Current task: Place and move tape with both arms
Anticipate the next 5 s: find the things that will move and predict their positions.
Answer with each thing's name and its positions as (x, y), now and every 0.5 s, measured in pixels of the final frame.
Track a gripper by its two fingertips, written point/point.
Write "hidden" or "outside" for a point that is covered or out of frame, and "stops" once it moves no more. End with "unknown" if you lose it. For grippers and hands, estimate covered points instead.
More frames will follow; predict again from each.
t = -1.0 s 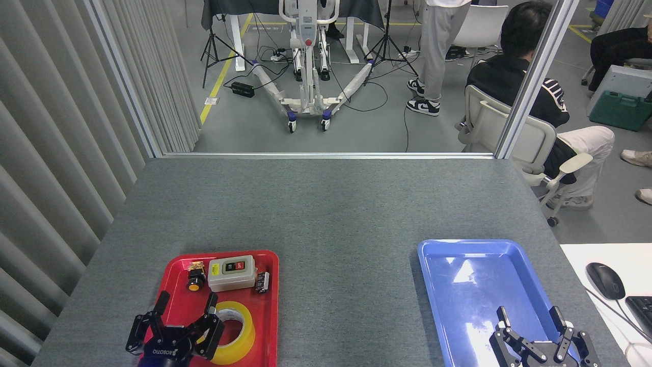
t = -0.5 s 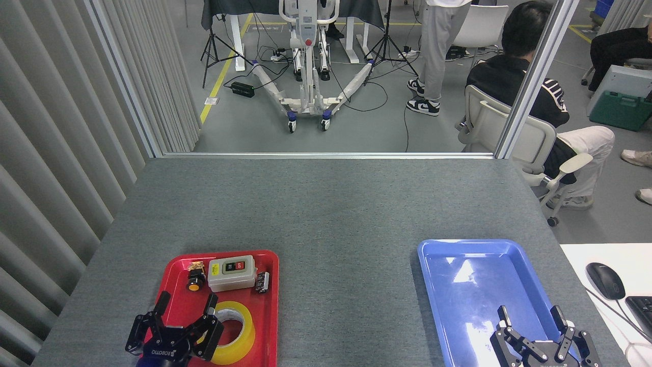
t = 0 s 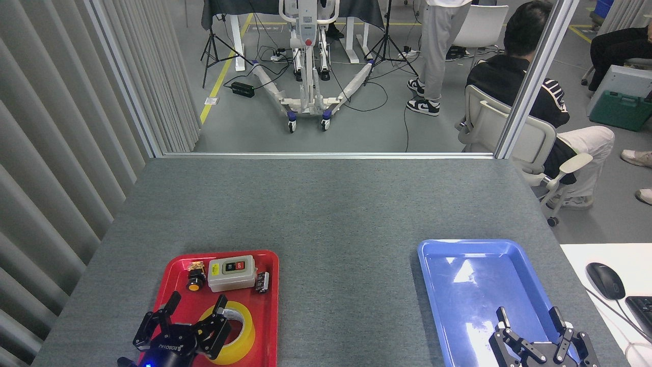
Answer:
yellow tape roll: (226, 332) (226, 332) (226, 332) (226, 332) (221, 333) (229, 328) (273, 310) (342, 329) (361, 333) (379, 333) (388, 339)
robot's left gripper: (178, 291)/(221, 293) (202, 294)/(240, 302) (183, 313)/(222, 317) (174, 319)/(214, 319) (177, 329)/(204, 330) (205, 327)/(205, 327) (257, 290)/(257, 290) (359, 334)/(359, 334) (365, 335)/(365, 335) (388, 336)/(388, 336) (395, 343)/(395, 343)
robot's right gripper: (554, 309)/(503, 309) (552, 309)/(501, 309) (552, 309)/(501, 309) (555, 310)/(504, 310) (555, 309)/(503, 309) (557, 308)/(505, 308) (557, 305)/(504, 306) (534, 299)/(485, 310) (499, 329)/(465, 361) (424, 346)/outside (369, 352)/outside

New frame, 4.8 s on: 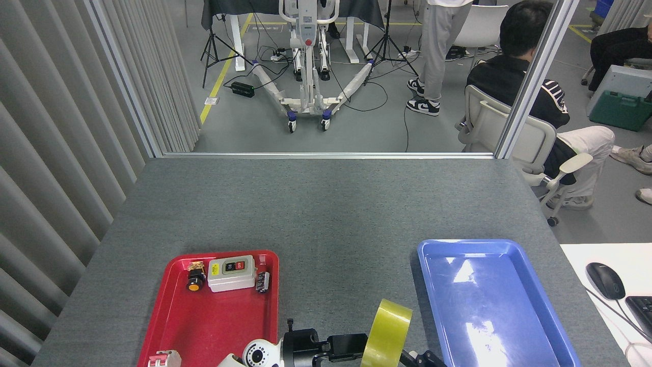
yellow tape roll: (386, 337) (390, 340) (454, 335) (537, 315) (548, 296) (518, 300) (513, 283) (507, 277) (502, 285) stops
robot's left gripper: (393, 341)/(393, 341) (394, 345)/(393, 340) (367, 325)/(364, 319) (235, 286)/(237, 281) (108, 307)/(147, 294) (93, 302)/(140, 290) (104, 297)/(152, 288) (115, 296)/(161, 290) (114, 302)/(161, 296) (115, 307)/(162, 302) (114, 308)/(161, 302)
robot's right gripper: (392, 347)/outside (357, 366)/(357, 366) (401, 359)/(401, 359) (511, 314)/(511, 314) (524, 297)/(524, 297) (520, 296)/(480, 295) (522, 285)/(482, 283) (534, 298)/(494, 299) (592, 334)/(543, 334) (595, 332)/(542, 328) (541, 311)/(494, 314)

